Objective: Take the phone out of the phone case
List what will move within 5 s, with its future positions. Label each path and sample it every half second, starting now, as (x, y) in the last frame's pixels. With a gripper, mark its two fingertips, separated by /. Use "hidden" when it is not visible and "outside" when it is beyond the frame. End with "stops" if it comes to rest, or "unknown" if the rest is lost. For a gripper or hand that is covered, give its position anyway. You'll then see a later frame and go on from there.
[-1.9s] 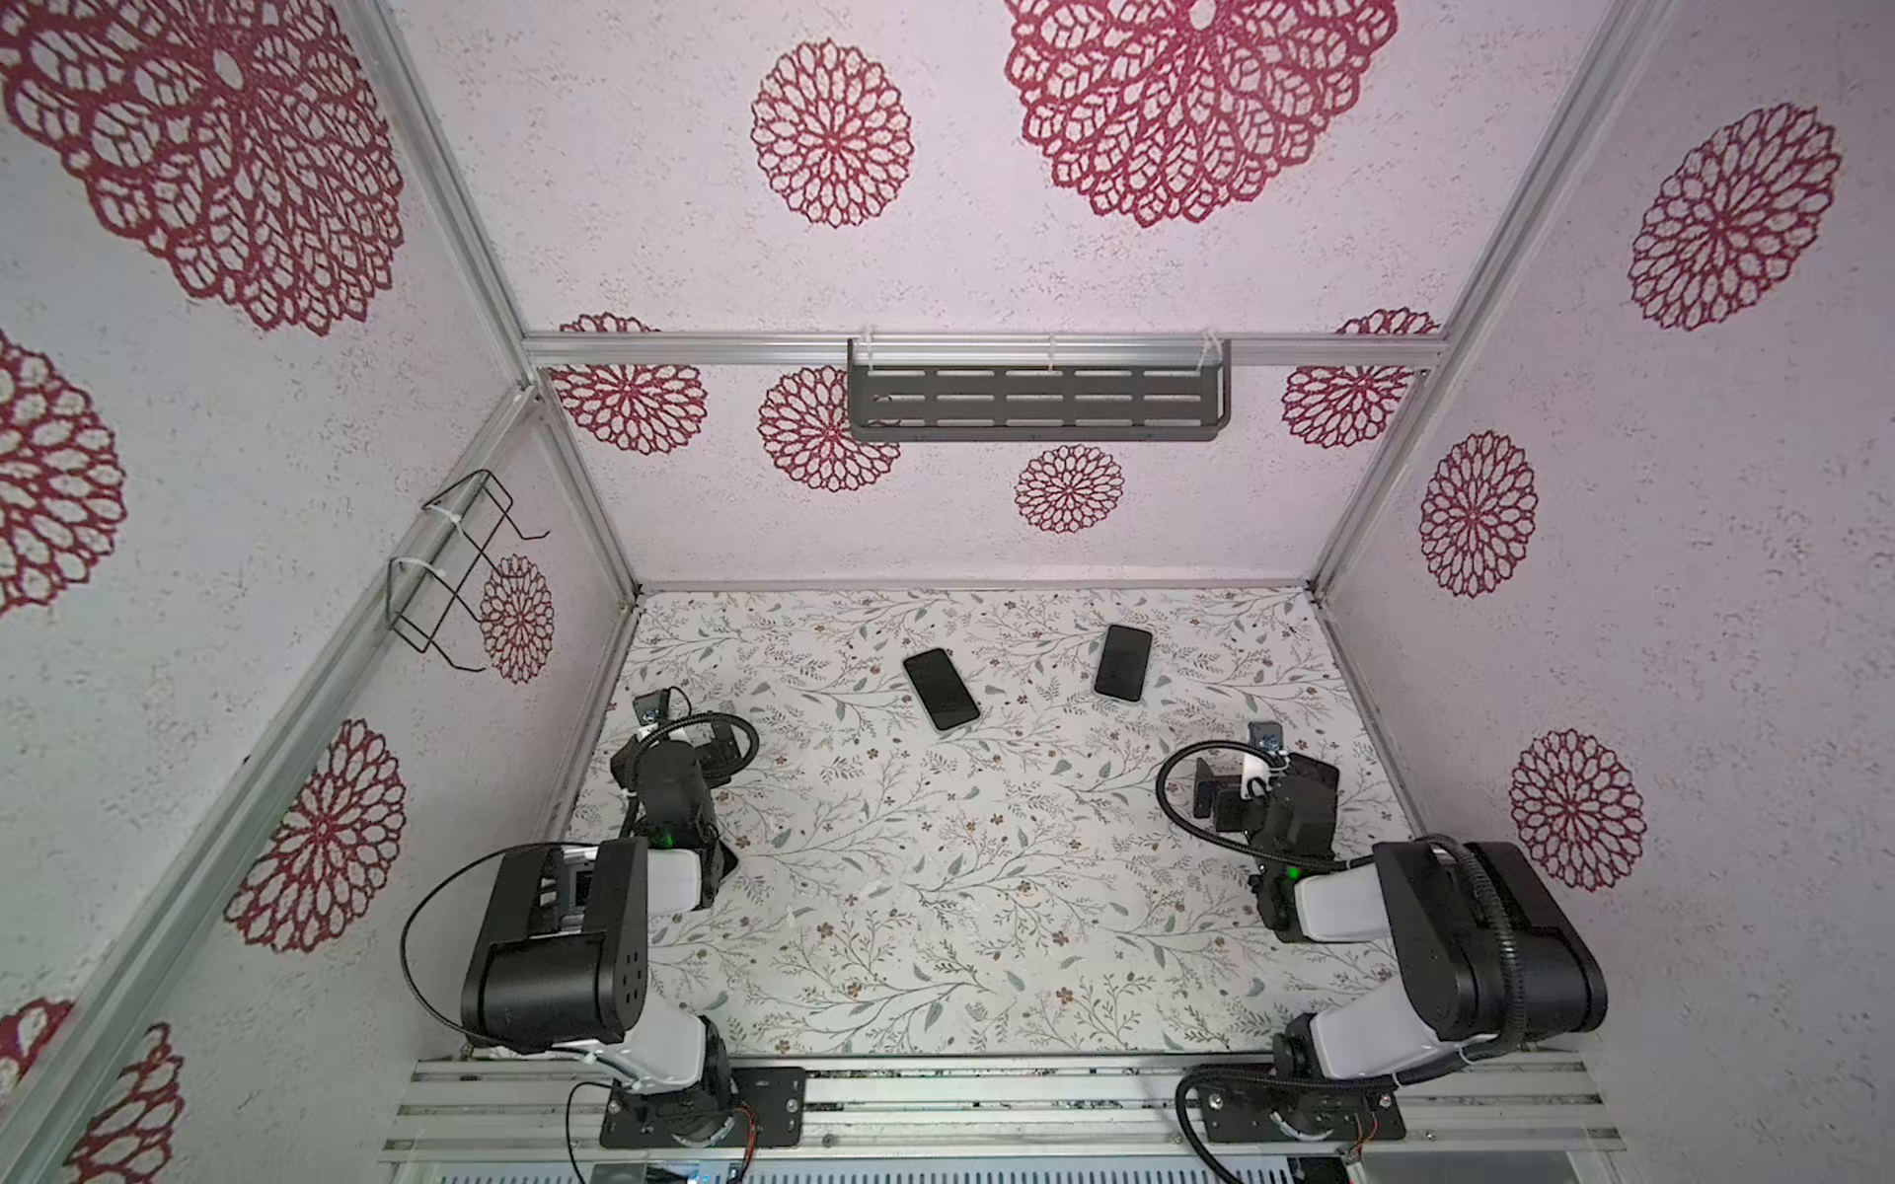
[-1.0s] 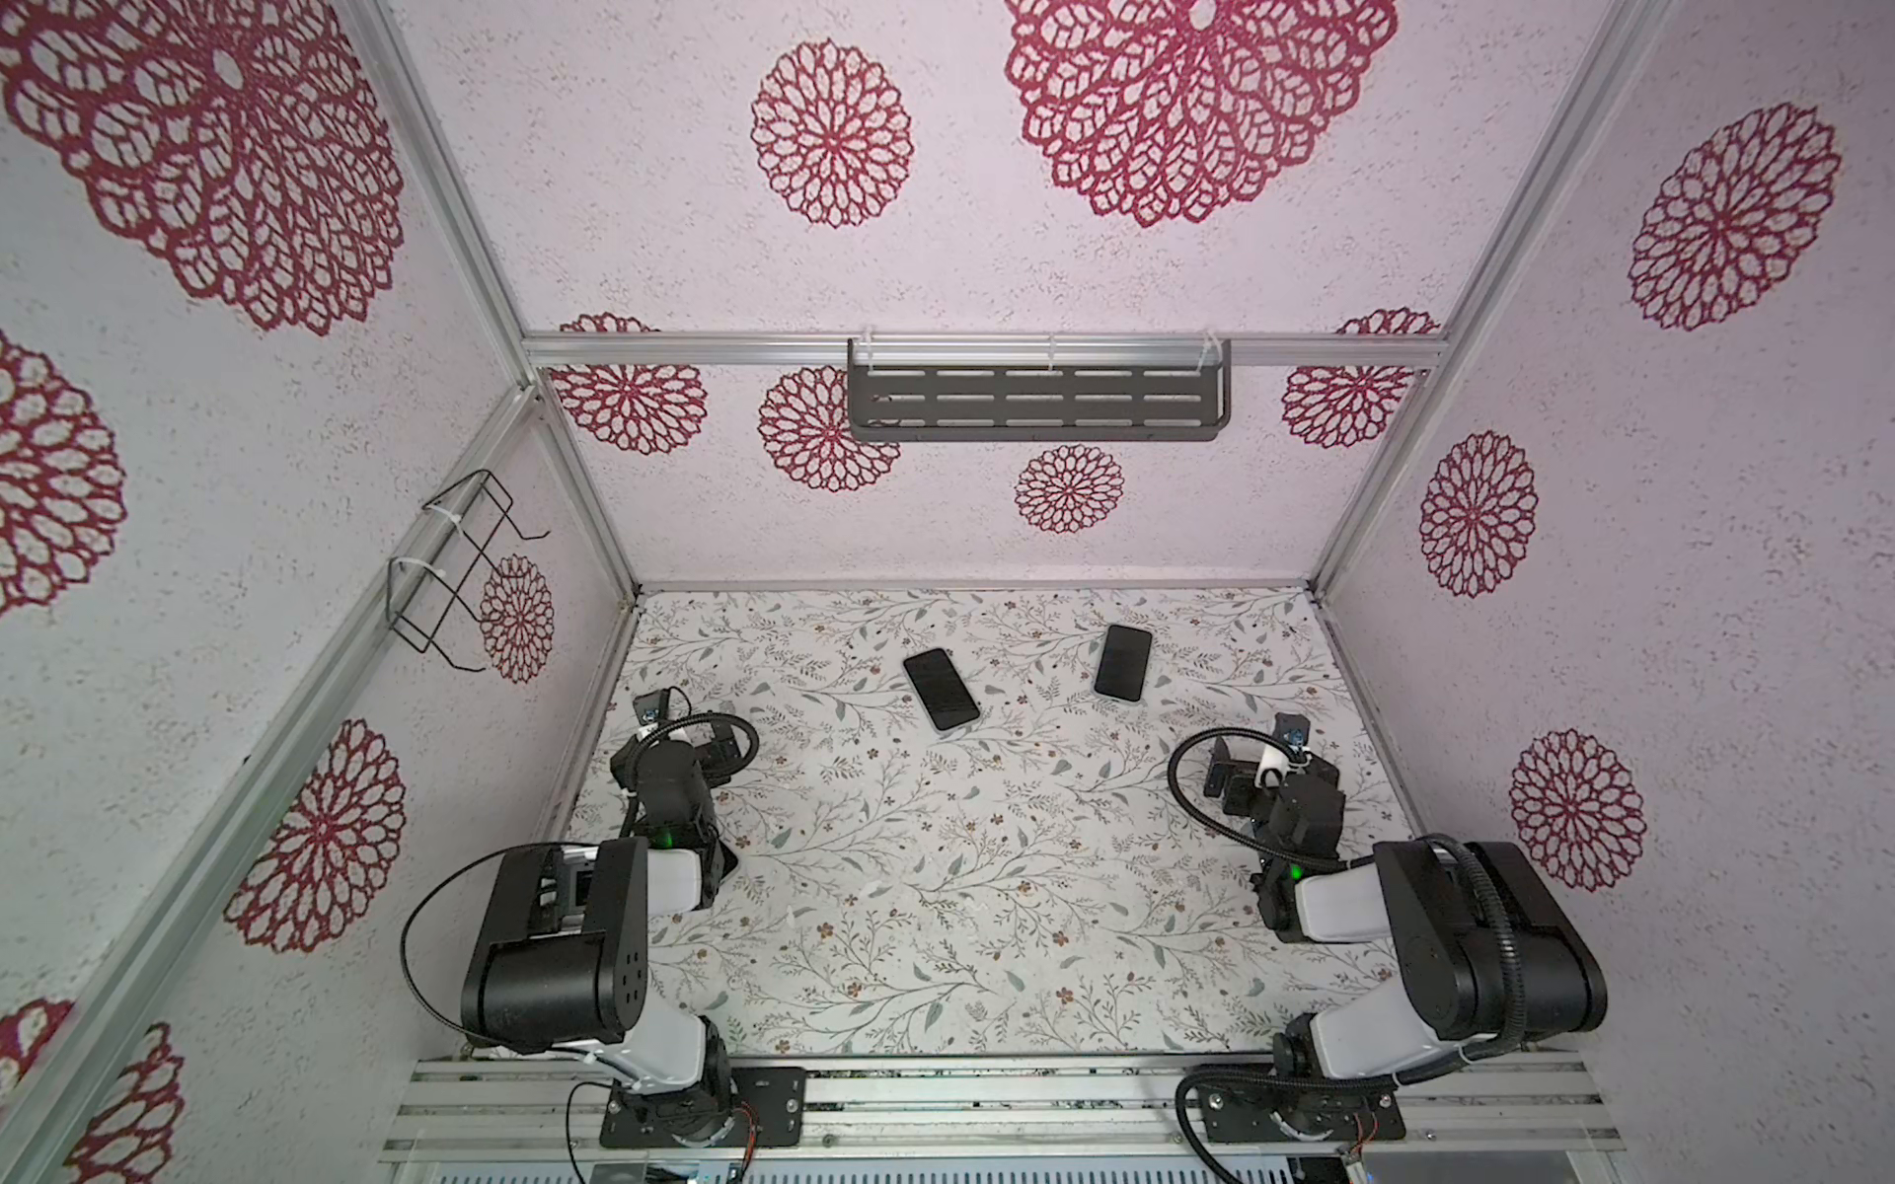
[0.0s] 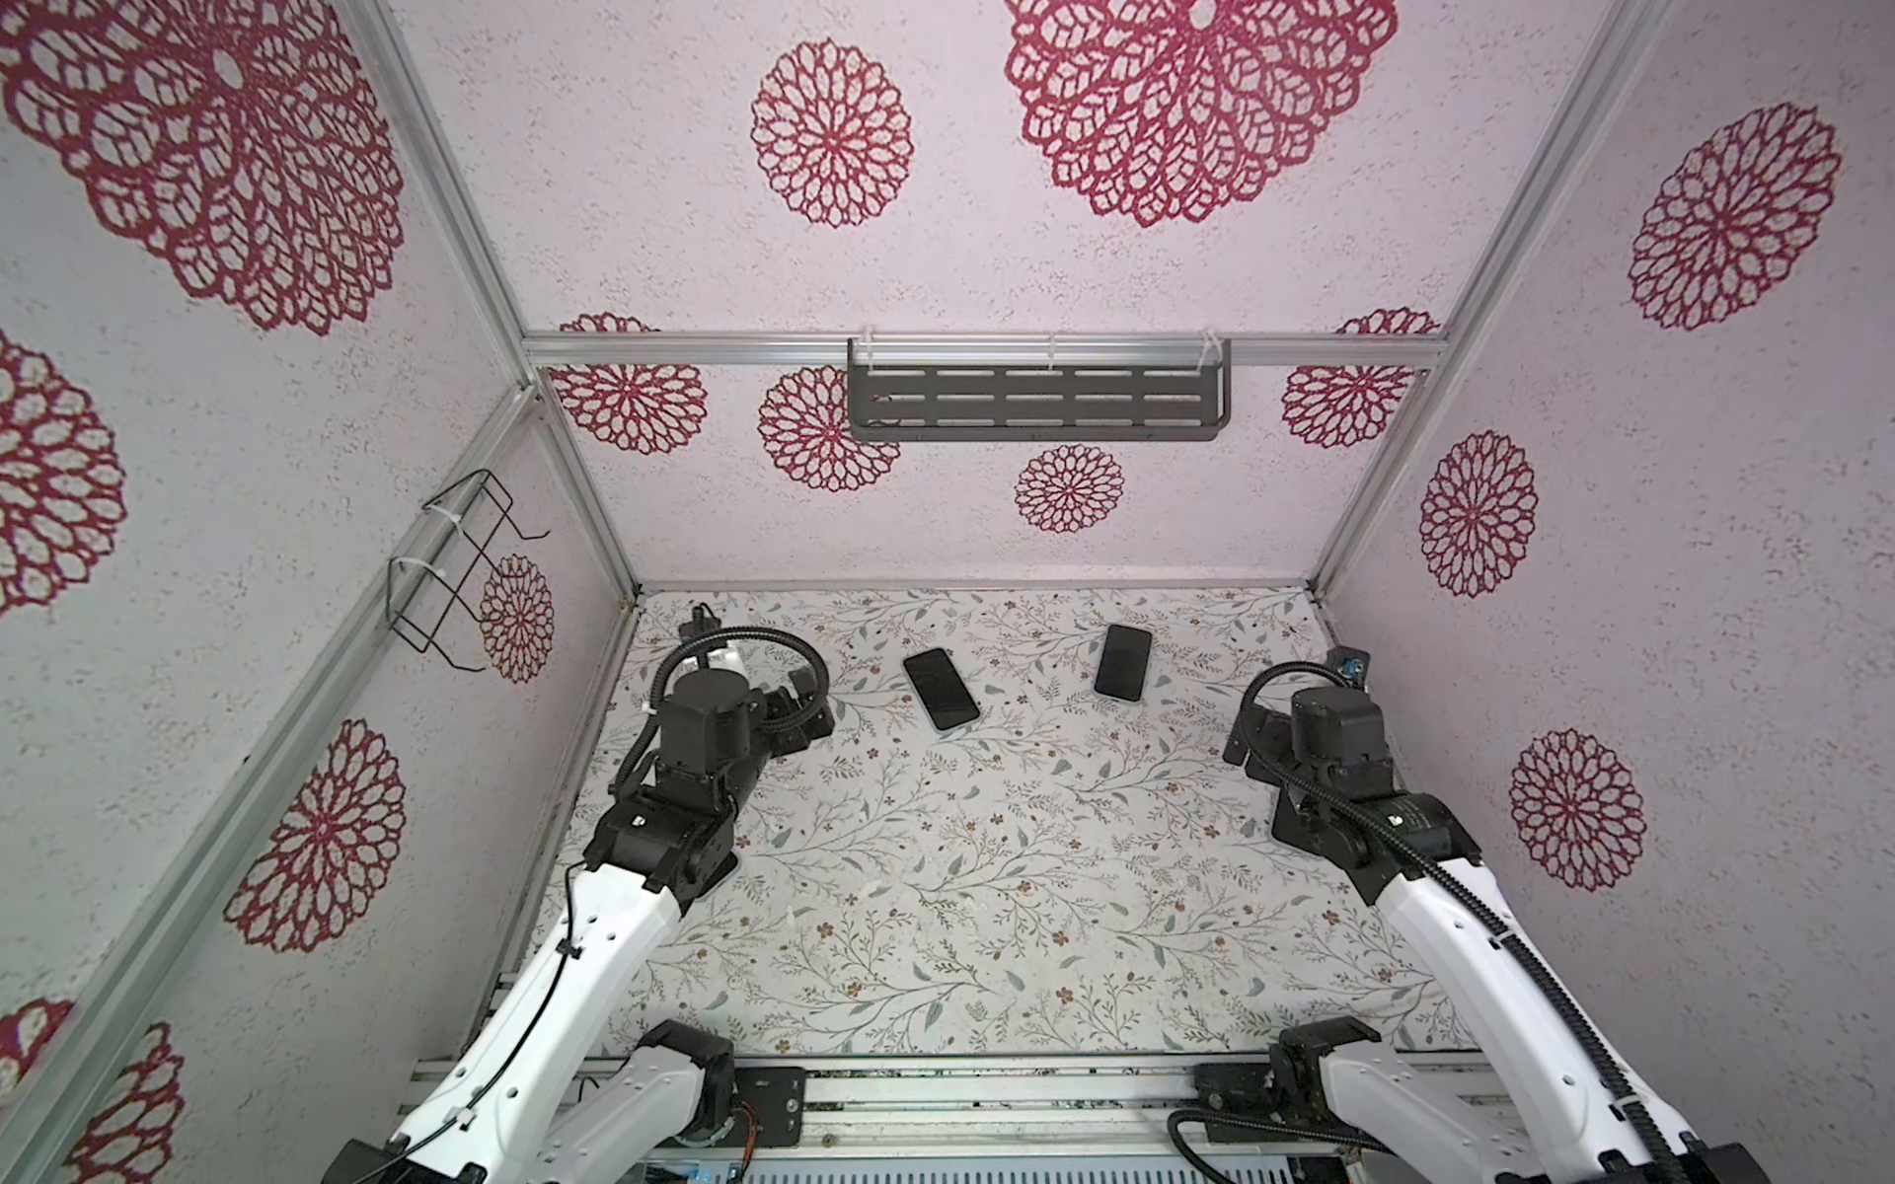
black phone in a light case: (1303, 814) (1303, 814) (1303, 814) (1302, 814) (1297, 811) (1261, 811) (1190, 811) (1110, 805) (1094, 811) (1071, 794) (1039, 743)
robot's left gripper: (745, 695)/(821, 672) (785, 724)/(862, 708) (780, 737)/(858, 723) (780, 736)/(858, 722) (805, 736)/(879, 720) (867, 748)/(935, 731) (941, 759)/(998, 737) (1001, 787)/(1051, 760) (1032, 786)/(1063, 767) (1053, 781)/(1067, 772) (1064, 781)/(1069, 777)
robot's right gripper: (1249, 717)/(1335, 745) (1293, 786)/(1371, 826) (1285, 791)/(1354, 833) (1276, 788)/(1337, 826) (1273, 790)/(1325, 819) (1236, 795)/(1290, 818) (1159, 805)/(1209, 818) (1085, 810)/(1128, 808) (1061, 822)/(1100, 814) stops

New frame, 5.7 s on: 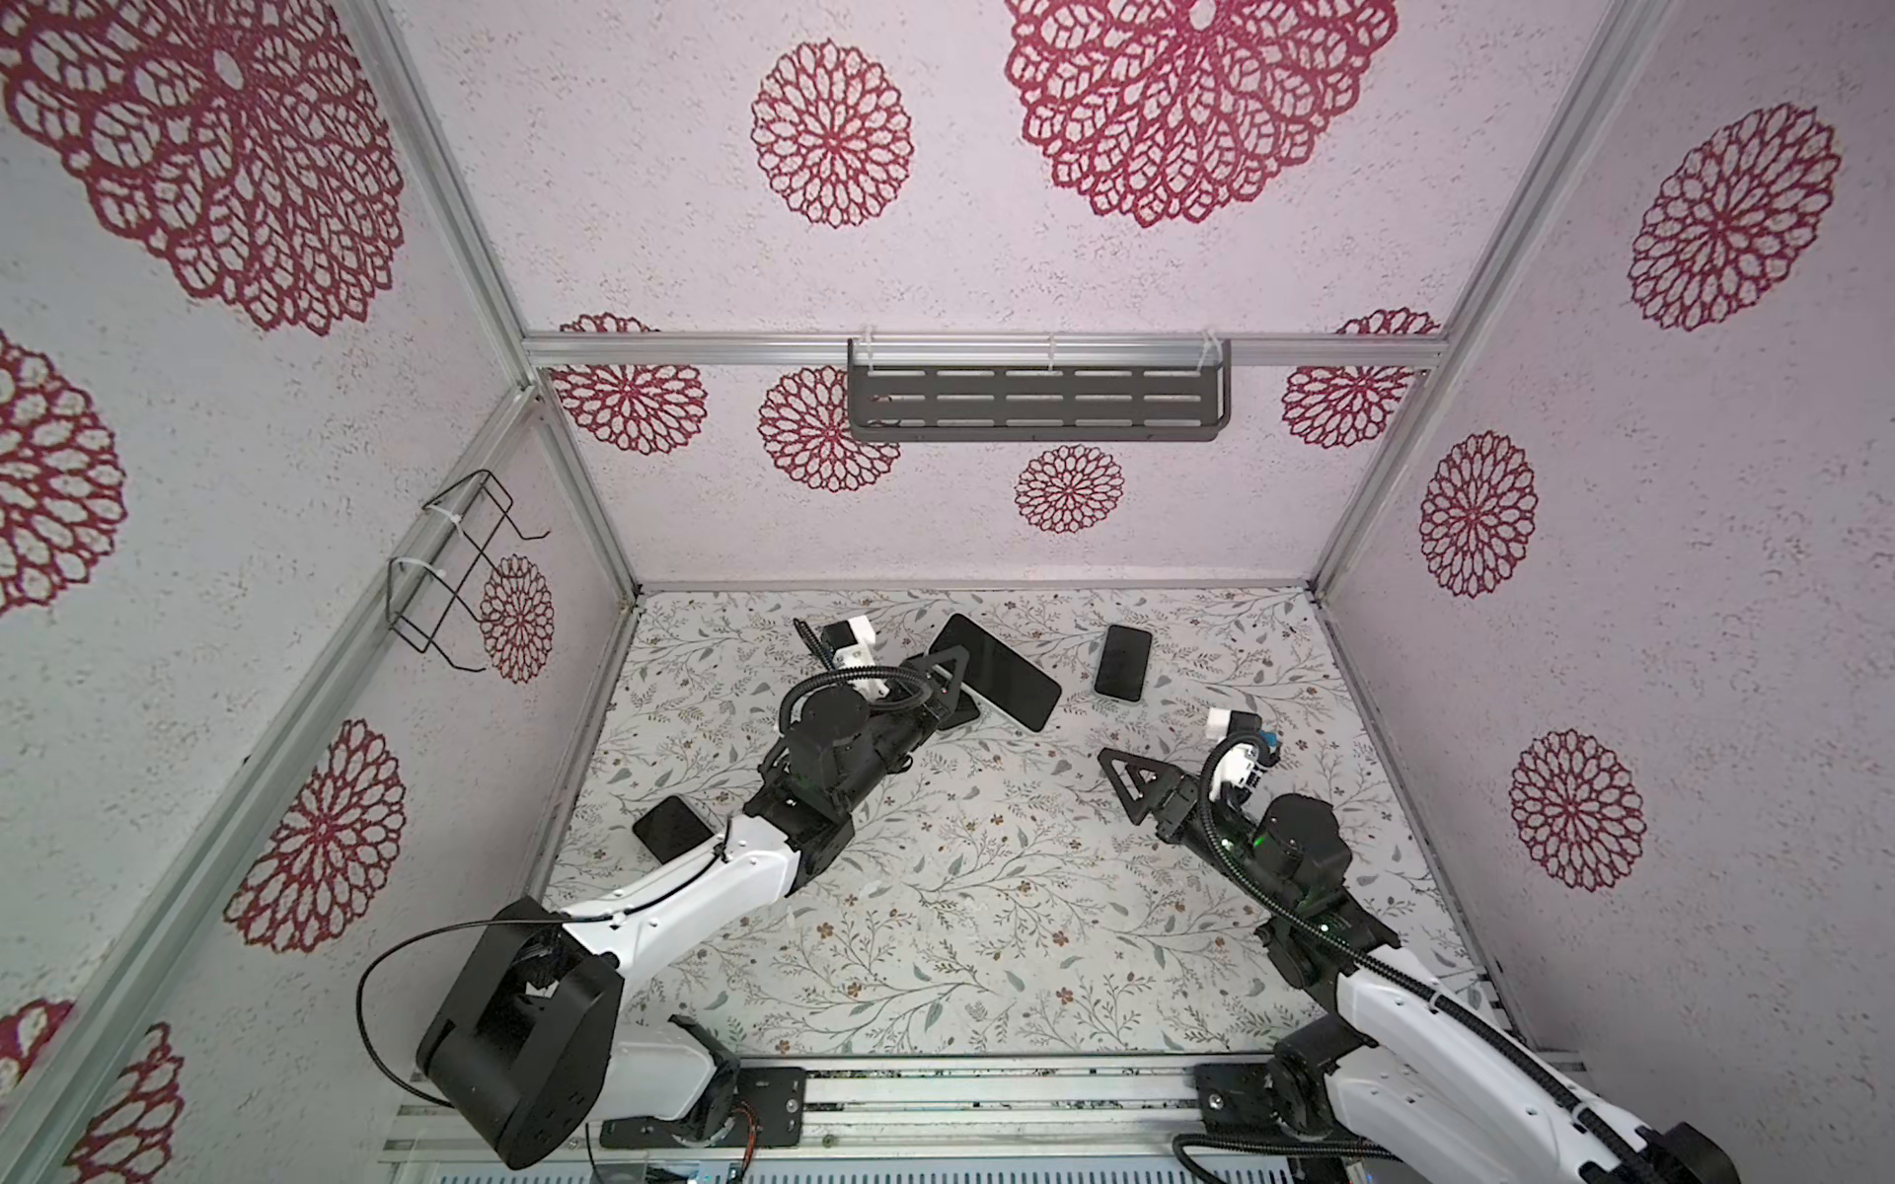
black phone in a light case: (995, 672) (1019, 672) (1024, 675) (1029, 671) (1032, 669) (1036, 669) (1049, 671) (1041, 660) (990, 646) (997, 680) (1005, 676)
robot's left gripper: (962, 657)/(966, 653) (982, 660)/(983, 655) (990, 664)/(991, 659) (992, 660)/(993, 655) (996, 660)/(997, 655) (998, 659)/(999, 655) (1016, 656)/(1018, 650) (1001, 643)/(1003, 637) (952, 616)/(957, 614) (968, 649)/(972, 646) (969, 650)/(972, 646)
robot's right gripper: (1101, 754)/(1126, 763) (1085, 735)/(1084, 740) (1071, 739)/(1069, 741) (1065, 733)/(1064, 734) (1061, 727)/(1059, 728) (1061, 726)/(1060, 727) (1073, 727)/(1076, 725) (1100, 768)/(1143, 755) (1069, 789)/(1108, 750) (1022, 786)/(1032, 760) (1027, 754)/(1027, 744)

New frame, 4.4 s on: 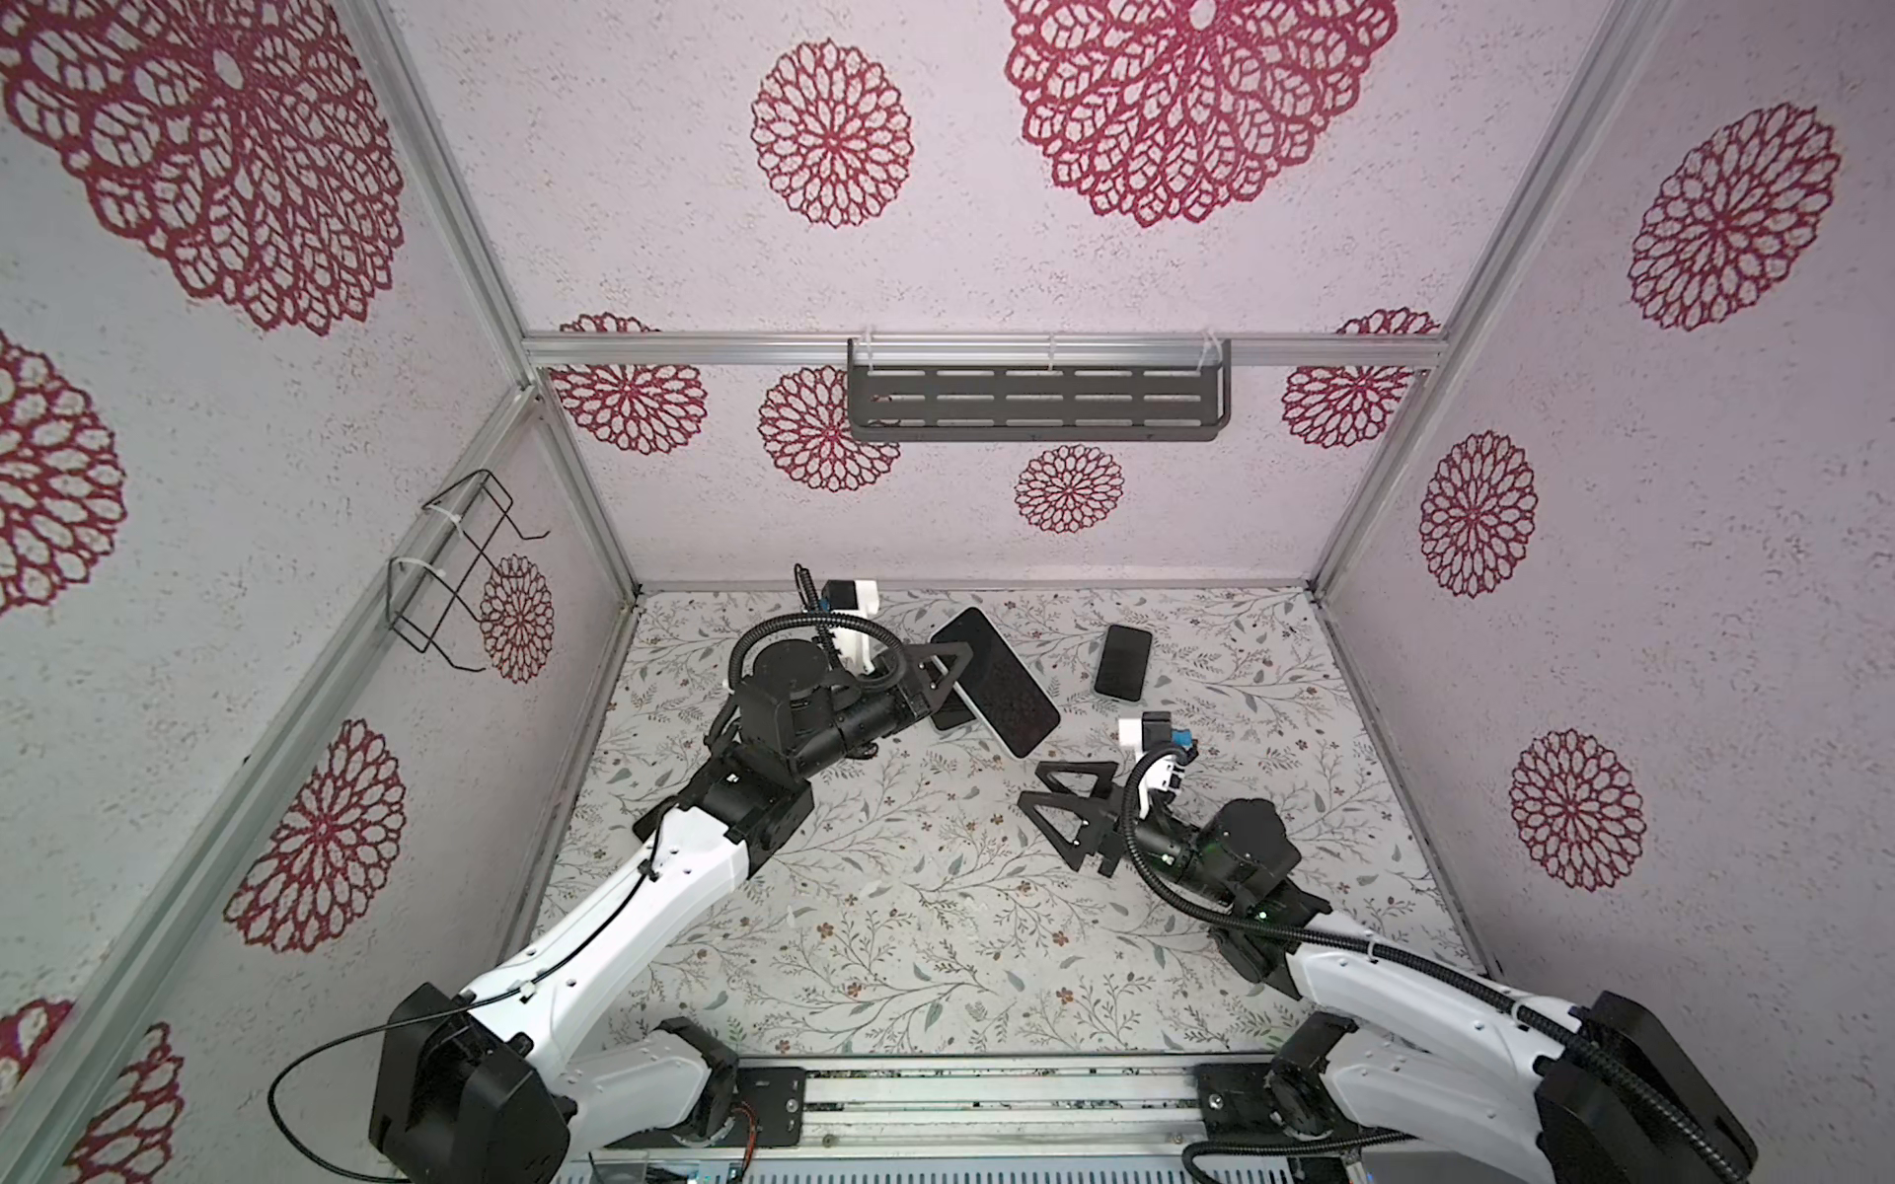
black phone in a light case: (995, 681) (1004, 678) (1007, 672) (1011, 670) (1017, 669) (1021, 666) (1003, 652) (976, 707) (974, 742) stops
robot's left gripper: (966, 654)/(971, 651) (971, 654)/(973, 651) (972, 649)/(974, 645) (974, 647)/(976, 644) (972, 649)/(975, 645) (984, 646)/(986, 641) (971, 626)/(974, 622) (965, 678)/(971, 683) (978, 723)/(982, 730) (972, 695)/(974, 703) (966, 699)/(966, 706)
robot's right gripper: (1021, 797)/(1036, 769) (1024, 758)/(1026, 746) (1025, 752)/(1025, 744) (1023, 741)/(1022, 738) (1020, 743)/(1020, 740) (1045, 737)/(1047, 736) (1072, 793)/(1112, 759) (1053, 819)/(1092, 765) (1041, 843)/(1064, 777) (1041, 849)/(1055, 782) (1039, 827)/(1048, 775)

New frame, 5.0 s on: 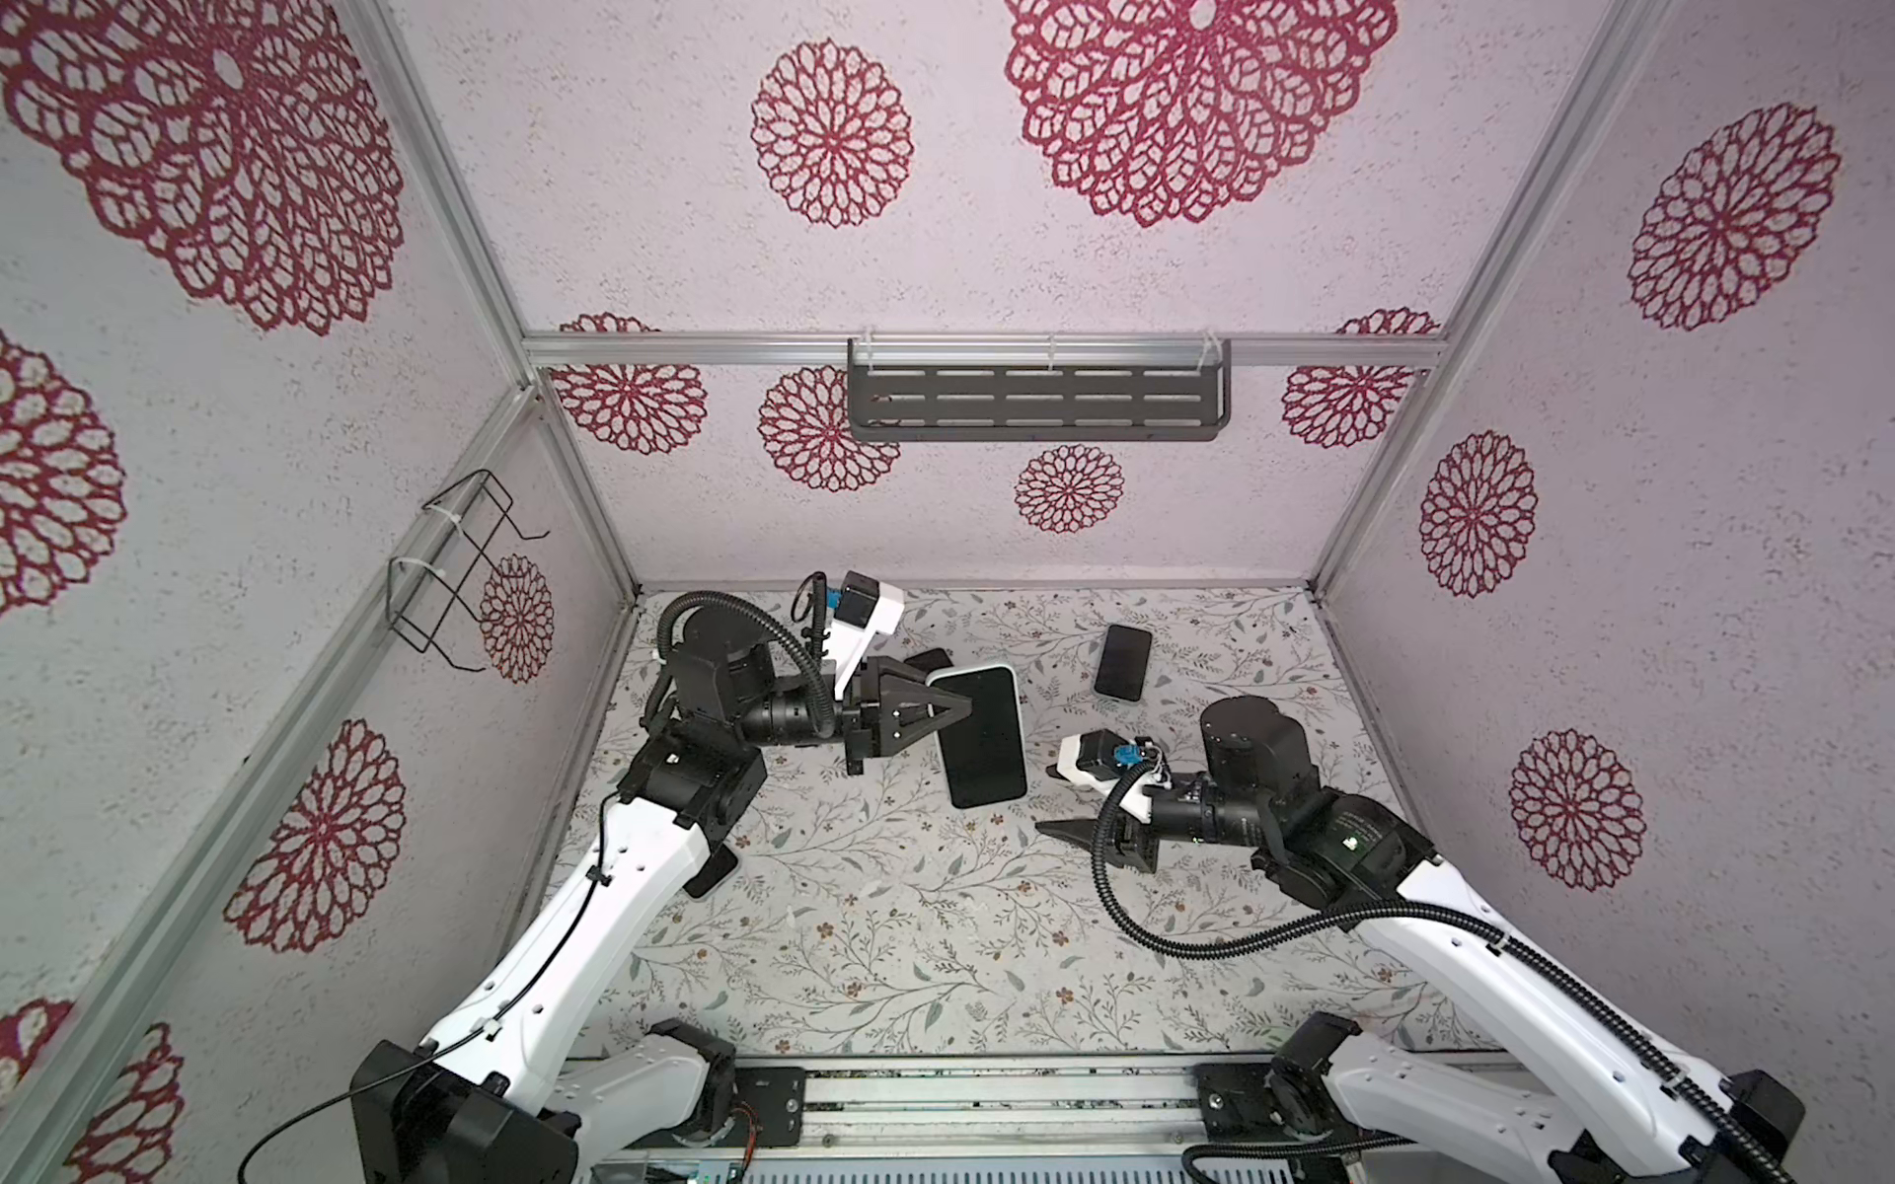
robot's left gripper: (966, 699)/(966, 706) (966, 694)/(966, 702) (965, 694)/(966, 701) (966, 691)/(966, 699) (966, 691)/(967, 698) (969, 691)/(969, 698) (965, 680)/(965, 686) (957, 654)/(956, 658) (950, 672)/(952, 678) (952, 685)/(954, 691) (955, 688)/(957, 694)
robot's right gripper: (1039, 825)/(1049, 773) (1036, 805)/(1041, 765) (1032, 804)/(1035, 768) (1029, 799)/(1030, 772) (1026, 798)/(1027, 778) (1023, 797)/(1023, 788) (1014, 783)/(1015, 773) (1038, 789)/(1043, 762) (1030, 788)/(1037, 732) (1019, 812)/(1018, 772) (1008, 803)/(1006, 767)

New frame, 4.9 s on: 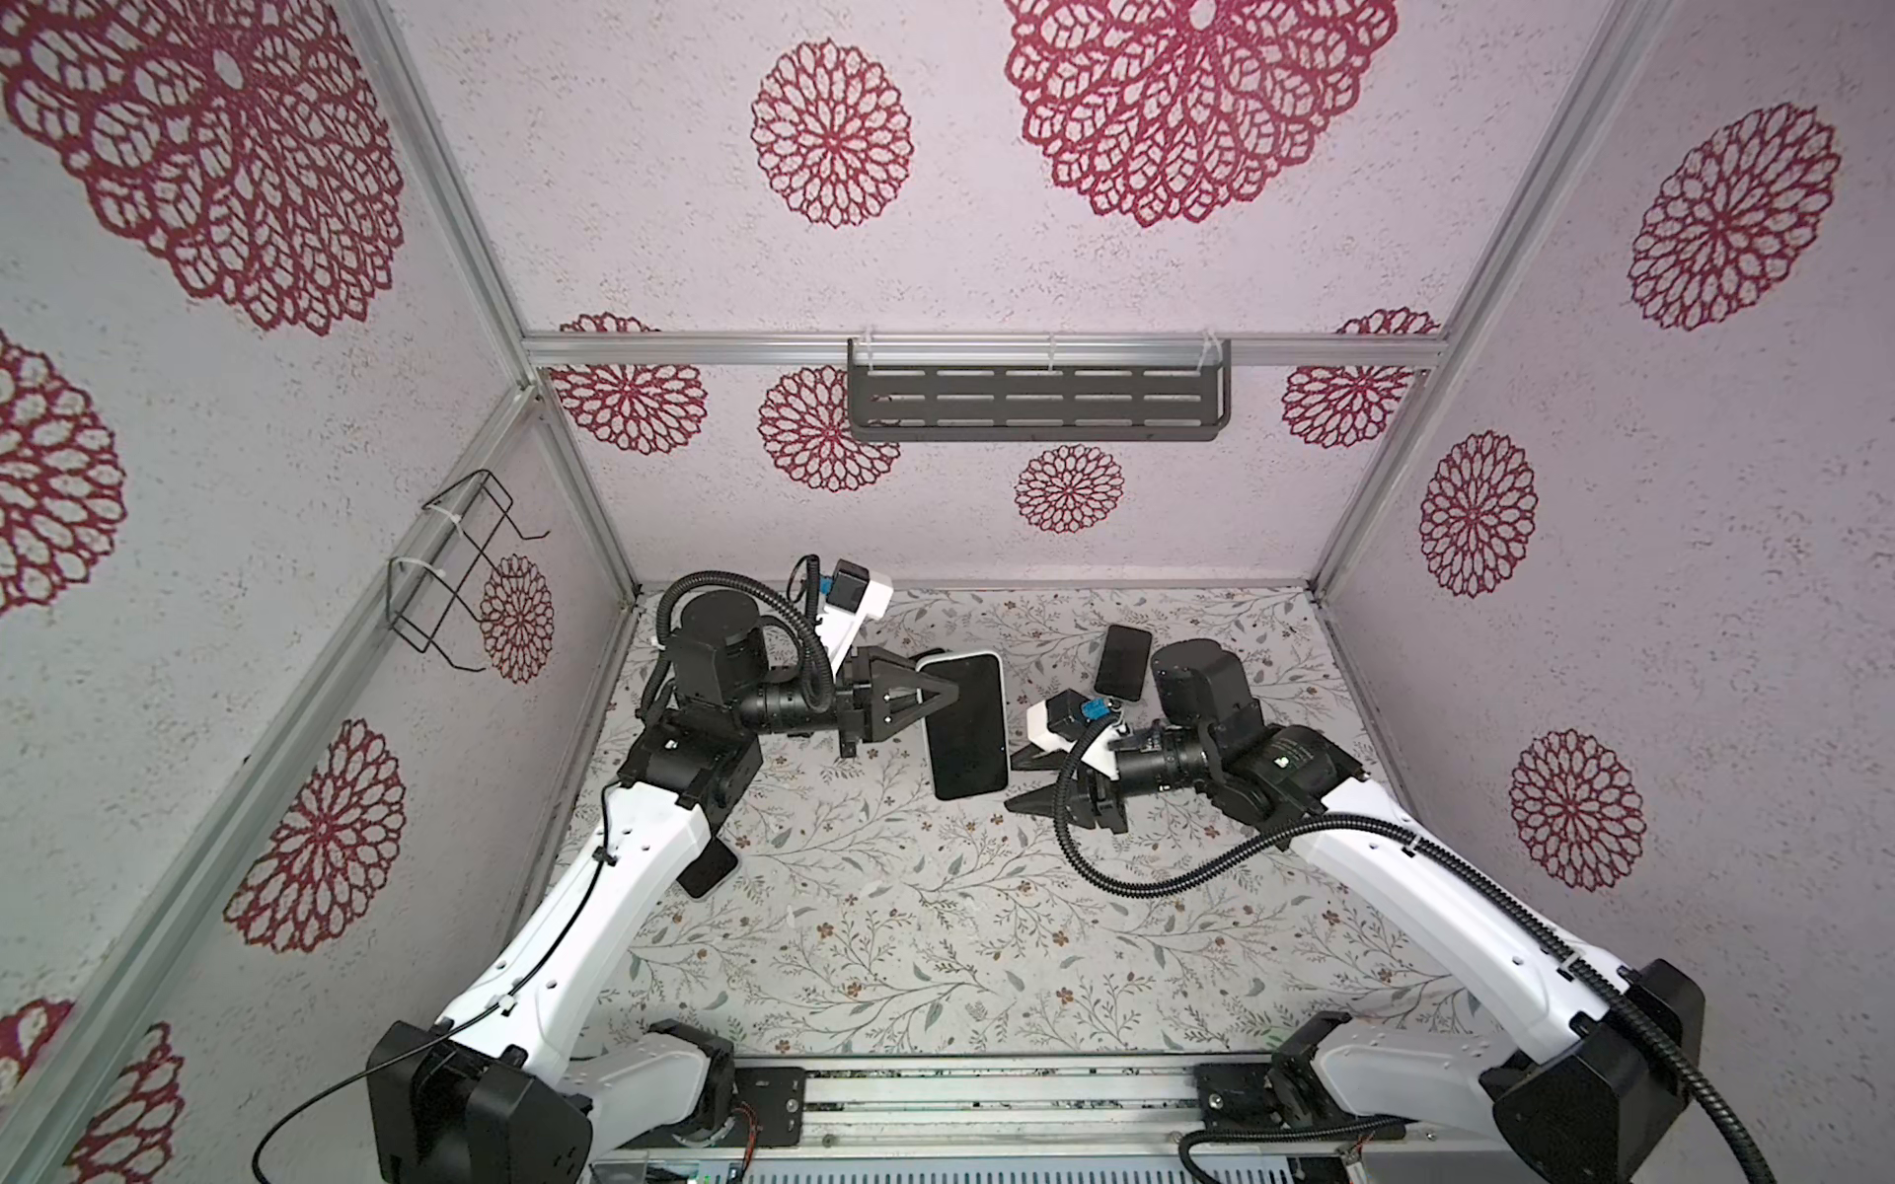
black phone in a light case: (965, 725) (965, 728) (965, 728) (975, 734) (985, 741) (995, 749) (996, 744) (977, 700) (977, 691) (1001, 689) (1011, 688)
robot's left gripper: (955, 688)/(956, 693) (956, 691)/(957, 696) (957, 692)/(958, 699) (978, 698)/(979, 704) (988, 698)/(989, 704) (1006, 710)/(1007, 717) (1003, 713)/(1004, 719) (970, 638)/(972, 638) (949, 655)/(950, 649) (969, 651)/(969, 645) (980, 652)/(980, 646)
robot's right gripper: (1009, 804)/(1007, 766) (1006, 798)/(1005, 776) (1003, 797)/(1003, 786) (1004, 799)/(1003, 789) (997, 797)/(996, 787) (998, 789)/(998, 781) (1016, 817)/(1023, 770) (1068, 786)/(1098, 752) (1074, 763)/(1091, 754) (1075, 753)/(1078, 751) (1074, 749)/(1075, 748)

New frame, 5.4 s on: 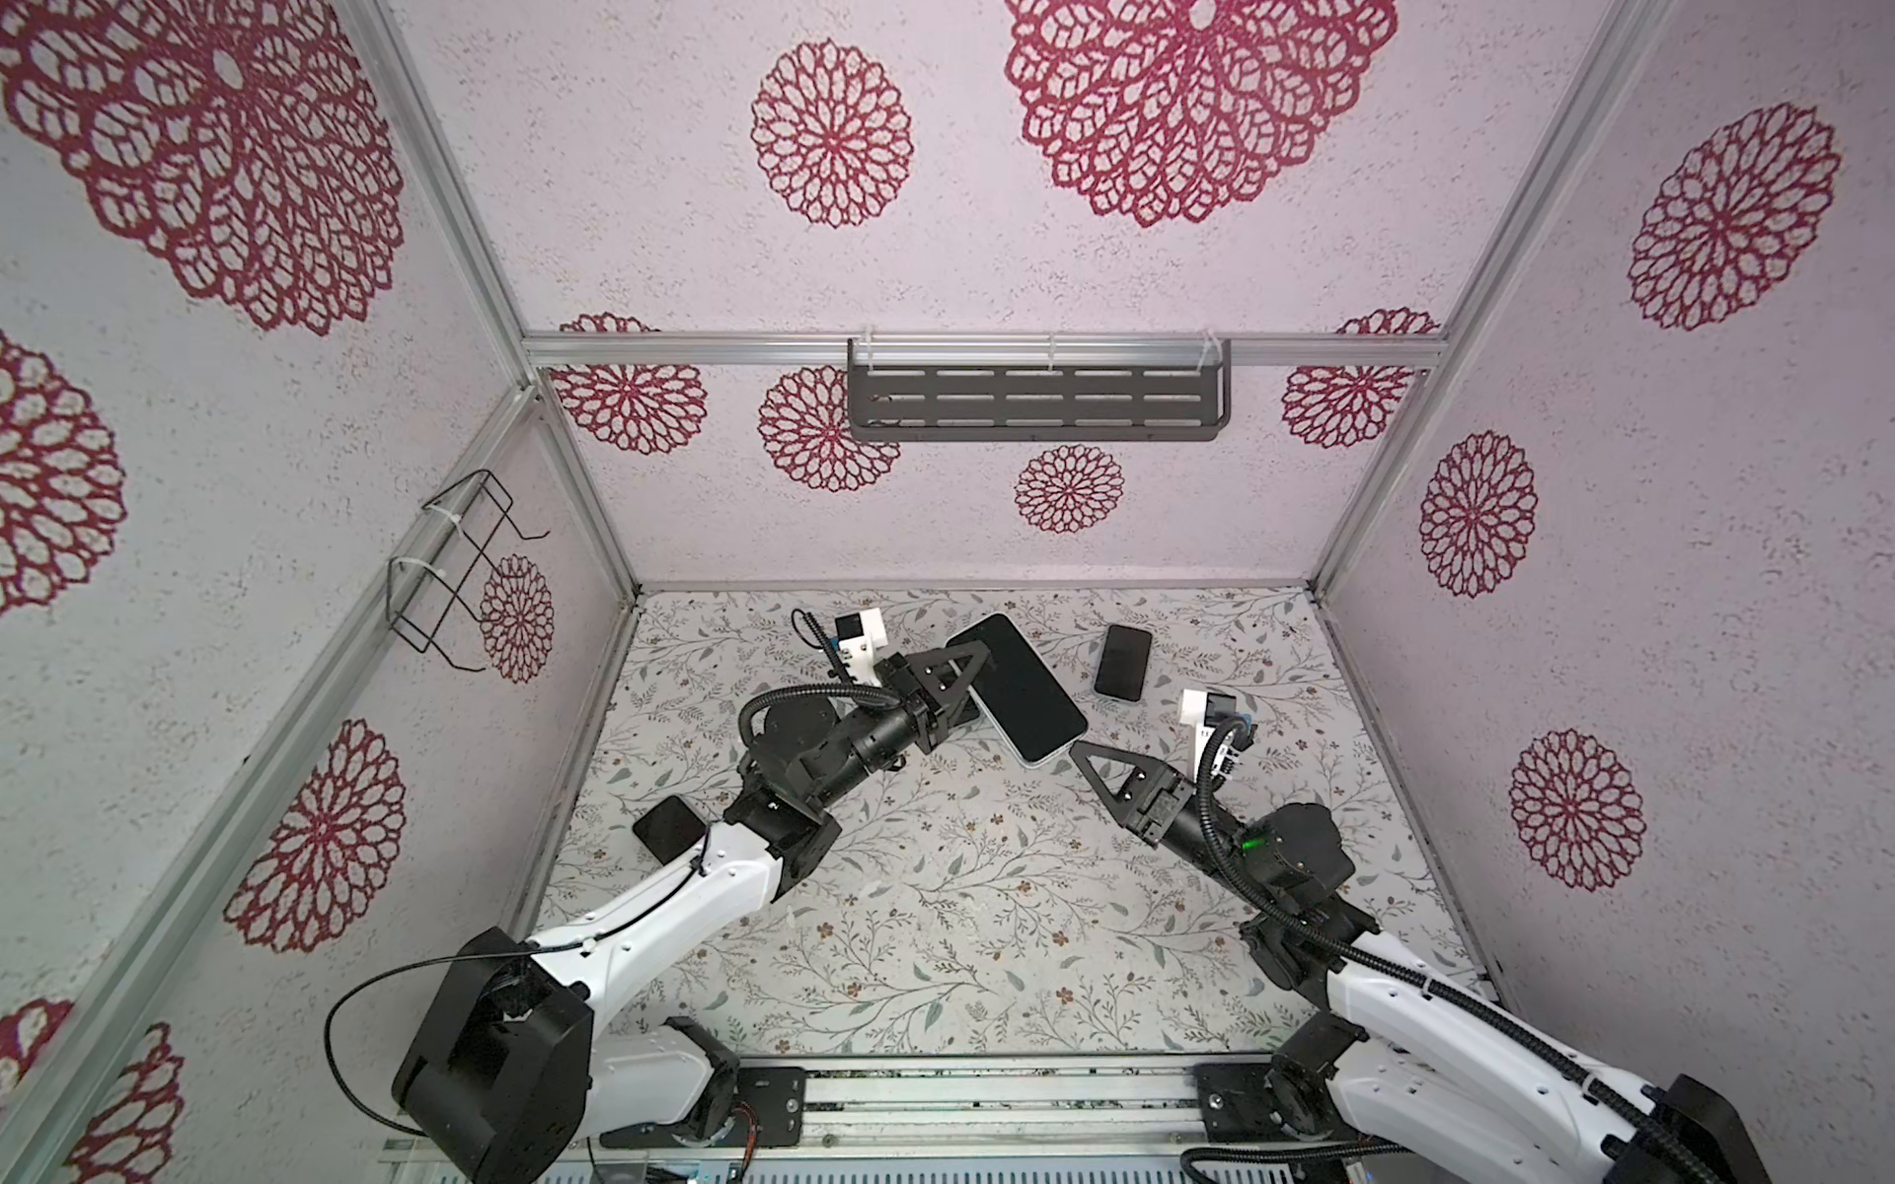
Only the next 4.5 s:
black phone in a light case: (1019, 687) (1021, 687) (1023, 689) (1028, 694) (1042, 701) (1052, 720) (1063, 761) (1072, 778) (1082, 796) (1085, 813)
robot's left gripper: (986, 655)/(986, 650) (990, 653)/(990, 648) (995, 654)/(995, 649) (1001, 666)/(1000, 661) (1014, 668)/(1013, 663) (1039, 736)/(1048, 719) (1013, 743)/(1051, 713) (1017, 751)/(1072, 741) (1070, 783)/(1130, 816) (1054, 808)/(1109, 844)
robot's right gripper: (1074, 747)/(1074, 745) (1074, 747)/(1074, 745) (1071, 748)/(1070, 747) (1074, 748)/(1074, 749) (1090, 746)/(1090, 746) (1097, 761)/(1097, 762) (1099, 782)/(1099, 783) (1101, 794)/(1102, 795) (1101, 808)/(1101, 809) (1104, 834)/(1105, 834)

